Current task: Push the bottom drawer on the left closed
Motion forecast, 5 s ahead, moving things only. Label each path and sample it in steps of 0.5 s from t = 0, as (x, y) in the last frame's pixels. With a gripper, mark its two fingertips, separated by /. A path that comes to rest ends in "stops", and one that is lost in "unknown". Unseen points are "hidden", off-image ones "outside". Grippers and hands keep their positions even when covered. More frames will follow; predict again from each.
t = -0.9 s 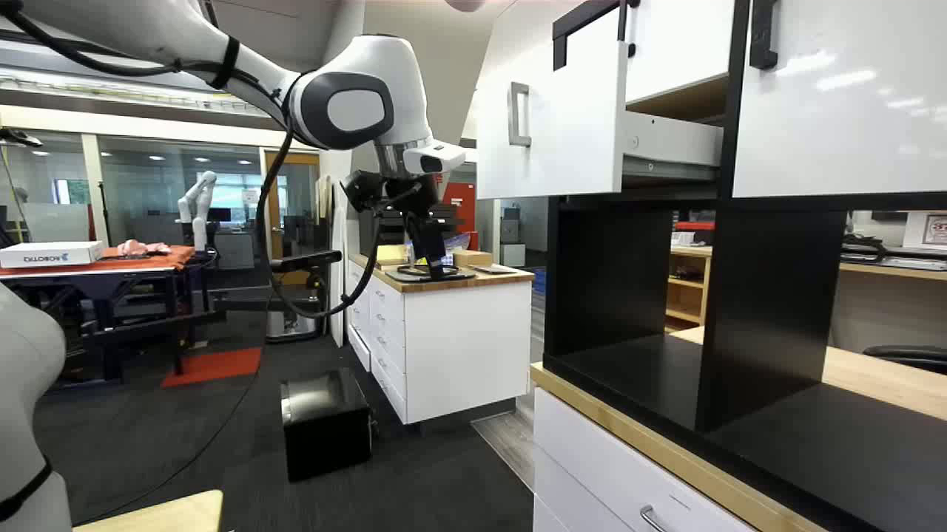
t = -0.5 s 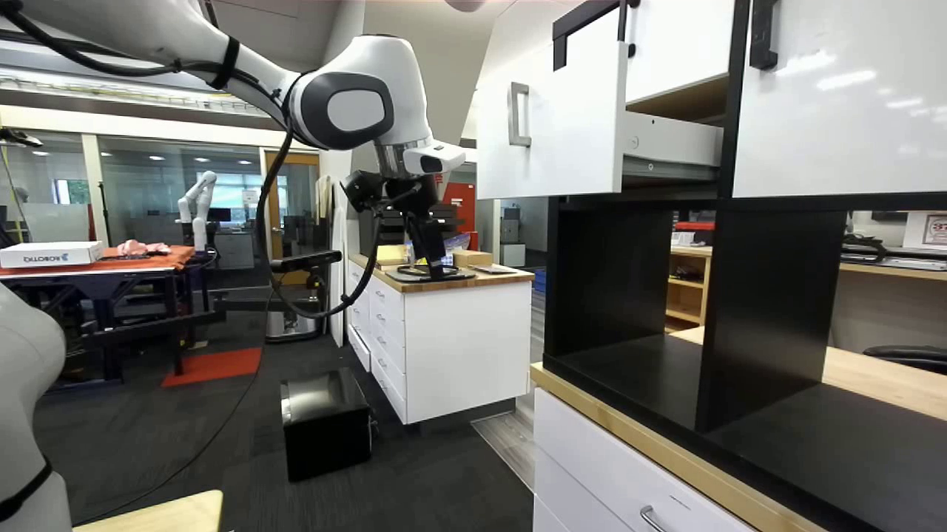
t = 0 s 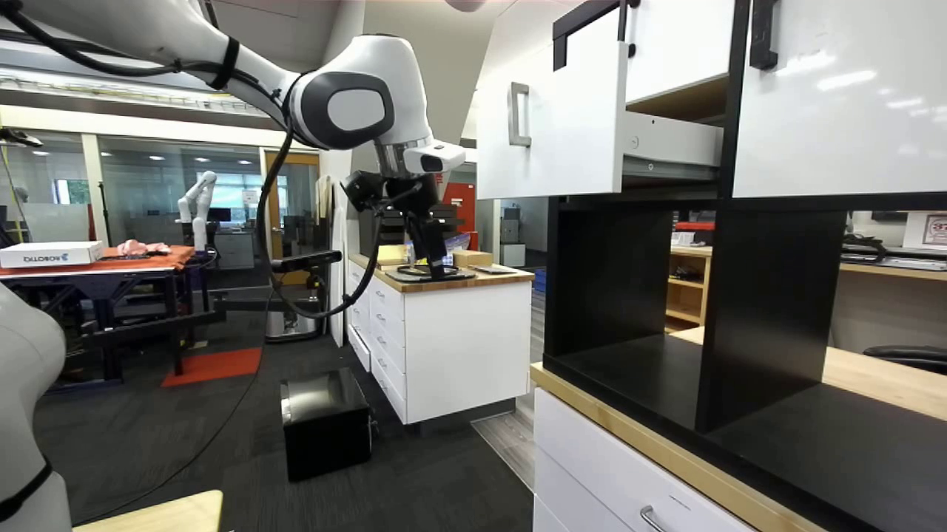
white drawer with silver handle: (577, 133) (577, 133) (577, 133) (577, 133) (577, 133) (577, 133) (577, 133) (577, 133) (583, 134) (602, 138) (623, 141)
gripper: (439, 277)/(423, 259) (452, 256)/(434, 246) (474, 215)/(454, 213) (497, 175)/(477, 179) (511, 146)/(489, 155) (518, 135)/(494, 146) (524, 135)/(510, 142) (523, 138)/(519, 140) (528, 139)/(523, 141) (556, 142)/(551, 143) (586, 145)/(581, 146)

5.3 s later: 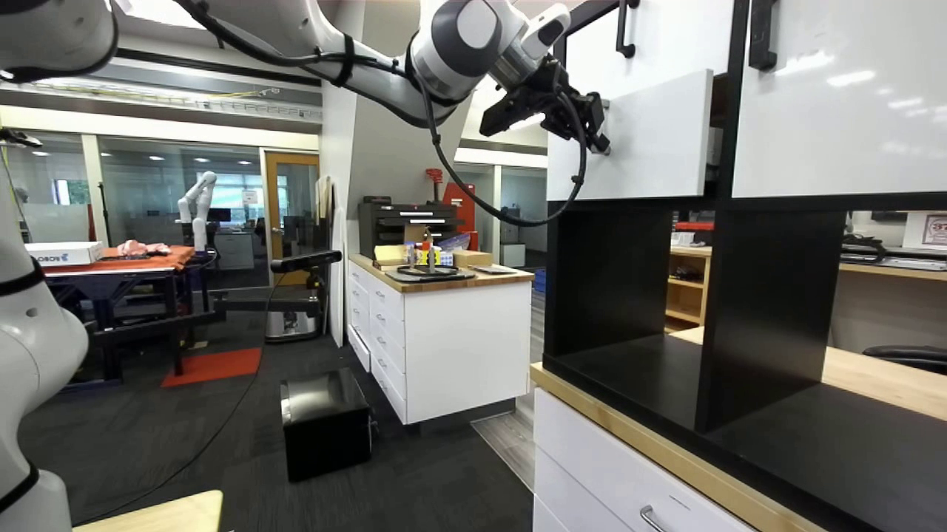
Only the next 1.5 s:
gripper: (604, 147)/(598, 149) (618, 157)/(609, 159) (554, 161)/(533, 170) (532, 170)/(506, 181)

